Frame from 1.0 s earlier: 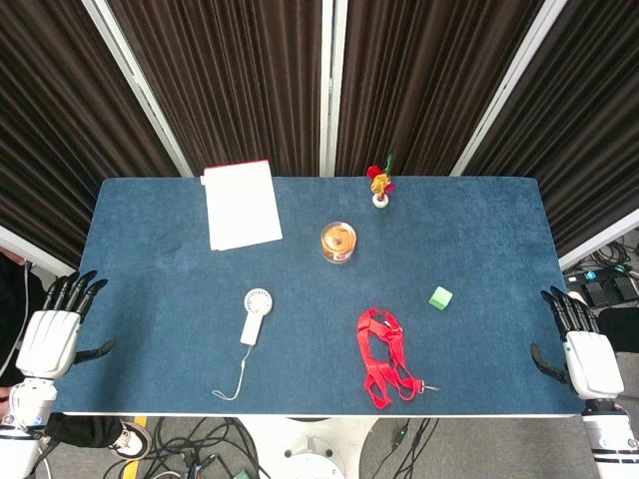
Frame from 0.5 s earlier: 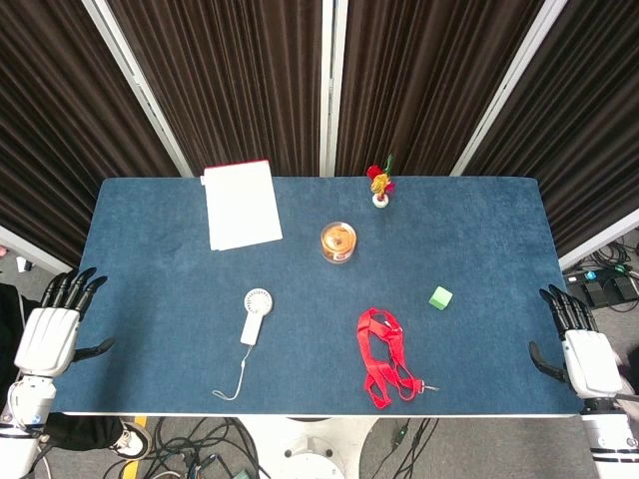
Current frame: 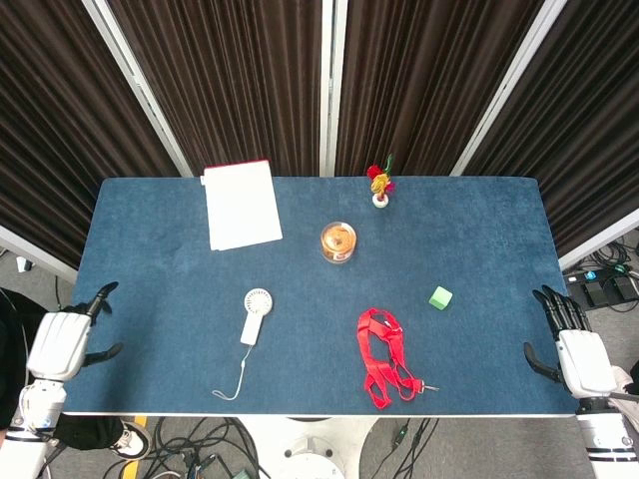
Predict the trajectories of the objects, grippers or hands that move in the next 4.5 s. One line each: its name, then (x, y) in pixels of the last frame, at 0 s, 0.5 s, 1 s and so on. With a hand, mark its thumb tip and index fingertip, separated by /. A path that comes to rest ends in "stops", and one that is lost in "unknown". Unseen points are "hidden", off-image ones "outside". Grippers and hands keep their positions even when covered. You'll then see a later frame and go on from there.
left robot hand: (122, 344)/(117, 283) (161, 346)/(174, 304) (203, 359)/(224, 323) (229, 361)/(253, 328) (228, 352)/(250, 319) (229, 349)/(251, 316) (231, 349)/(252, 316) (232, 349)/(253, 316) (233, 349)/(254, 316) (222, 339)/(243, 304)
right robot hand: (526, 343)/(533, 290) (533, 342)/(541, 289) (535, 342)/(544, 289) (537, 340)/(546, 287) stops
human hand: outside (35, 372)/(44, 382) (20, 376)/(30, 384) outside (28, 414)/(31, 424) (24, 400)/(25, 411) (15, 413)/(14, 425) outside (28, 408)/(30, 419) (24, 404)/(24, 417)

